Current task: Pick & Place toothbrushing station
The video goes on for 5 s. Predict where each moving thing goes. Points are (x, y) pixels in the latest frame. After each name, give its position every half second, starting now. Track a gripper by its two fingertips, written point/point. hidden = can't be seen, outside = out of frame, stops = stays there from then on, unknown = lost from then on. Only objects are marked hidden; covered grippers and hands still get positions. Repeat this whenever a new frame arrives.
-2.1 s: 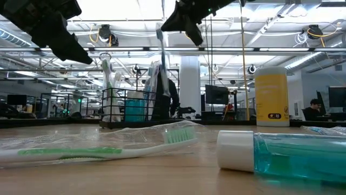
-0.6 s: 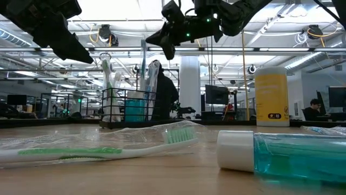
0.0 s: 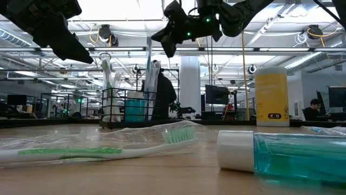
wrapped blue toothbrush: (148, 75) (147, 83) (146, 90) (144, 89) (146, 90) (146, 91) (146, 91) (146, 91) hidden hidden hidden
robot's left gripper: (94, 62)/(90, 55) (94, 62)/(90, 55) (94, 62)/(90, 55) (94, 62)/(90, 55) (94, 62)/(90, 55) (94, 62)/(90, 54) (101, 28)/(94, 12) (125, 17)/outside (164, 80)/(169, 64) (181, 128)/(192, 128) (177, 136)/(187, 138)
robot's right gripper: (152, 35)/(152, 35) (154, 49)/(154, 49) (155, 61)/(155, 61) (152, 63)/(152, 62) (155, 60)/(157, 54) (166, 75)/(169, 70) (210, 109)/(204, 106) (226, 111)/(217, 109) (278, 117)/(266, 118) (286, 93)/(274, 101) (276, 70)/(263, 81)

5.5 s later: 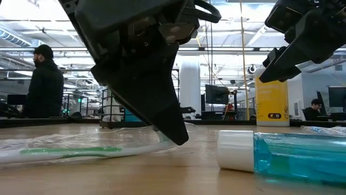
wrapped green toothbrush: (98, 148) (98, 145) (92, 113) (84, 68) hidden (131, 18) (137, 24) (127, 46) (118, 68) (119, 80) (117, 87)
robot's left gripper: (176, 137)/(185, 140) (173, 143)/(180, 144) (176, 129)/(179, 129) (161, 14)/(163, 9) outside outside outside (124, 21)/(125, 20) (128, 37)/(130, 36) (130, 52)/(132, 51) (124, 61)/(126, 61)
robot's right gripper: (276, 70)/(263, 81) (276, 70)/(263, 81) (276, 70)/(263, 81) (274, 66)/(261, 77) (272, 63)/(259, 74) (266, 45)/(251, 58) (267, 47)/(250, 58) (266, 44)/(248, 54) (264, 40)/(247, 50) stops

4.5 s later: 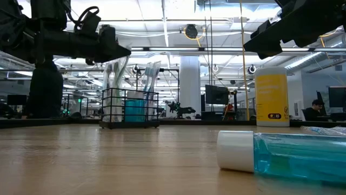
wrapped green toothbrush: (119, 80) (117, 87) (115, 87) (116, 86) (119, 85) stops
robot's left gripper: (130, 52)/(132, 51) (124, 61)/(126, 61) (115, 61)/(118, 61) (119, 63)/(123, 62) (121, 49)/(130, 47) (109, 24)/(120, 25) outside (138, 19)/(136, 1) (189, 13)/outside (229, 63)/(232, 45) (224, 92)/(221, 82)

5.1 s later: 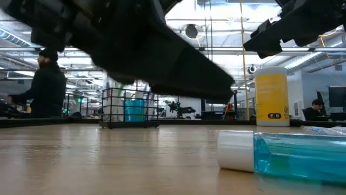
small blue mouthwash bottle: (290, 154) (290, 154) (292, 153) (265, 113) (229, 68) (178, 39) (153, 44) (143, 57) (129, 64) (129, 79) (130, 91)
robot's left gripper: (230, 93)/(226, 83) (244, 147)/(243, 152) (242, 150)/(240, 156) (240, 146)/(239, 149) (183, 57)/(178, 54) (153, 13)/(148, 13) (144, 38)/(140, 40) (138, 46)/(134, 49) (128, 53)/(122, 55) (131, 63)/(125, 65) (132, 81)/(126, 81)
robot's right gripper: (264, 39)/(246, 50) (264, 40)/(246, 50) (264, 39)/(246, 50) (264, 40)/(247, 50) (264, 40)/(247, 50) (265, 42)/(247, 50) (241, 54)/(230, 58) (232, 67)/(225, 69) (229, 70)/(223, 71) stops

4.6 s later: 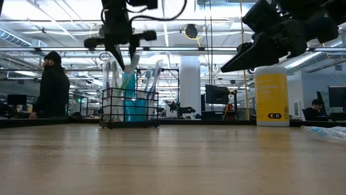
small blue mouthwash bottle: (129, 82) (130, 93) (129, 100) (129, 105) stops
robot's left gripper: (132, 69)/(126, 70) (132, 81)/(126, 81) (134, 81)/(122, 82) (135, 77)/(123, 79) (131, 49)/(122, 54) (113, 23)/(116, 23) (118, 40)/(124, 38) (133, 48)/(140, 46) (129, 58)/(136, 58) (125, 55)/(132, 56) (121, 54)/(128, 57)

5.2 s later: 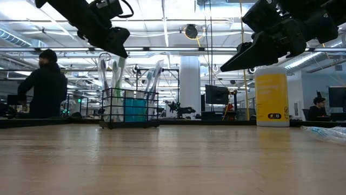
wrapped light-blue toothbrush: (332, 134) (332, 134) (332, 134) (332, 134) (332, 134) (332, 134) (332, 134) (332, 134) (332, 134) (328, 135) (321, 136)
robot's left gripper: (121, 53)/(128, 56) (122, 40)/(129, 42) (119, 22)/(124, 19) (102, 13)/(90, 4) (85, 21)/(70, 12) (93, 25)/(83, 16) (99, 27)/(91, 19) (101, 29)/(94, 21) (97, 27)/(87, 16) stops
robot's right gripper: (228, 68)/(222, 69) (228, 68)/(222, 69) (221, 55)/(216, 57) (213, 31)/(209, 36) (209, 32)/(209, 39) (208, 23)/(208, 36) (325, 91)/(333, 104) outside outside outside (321, 85)/(320, 85)

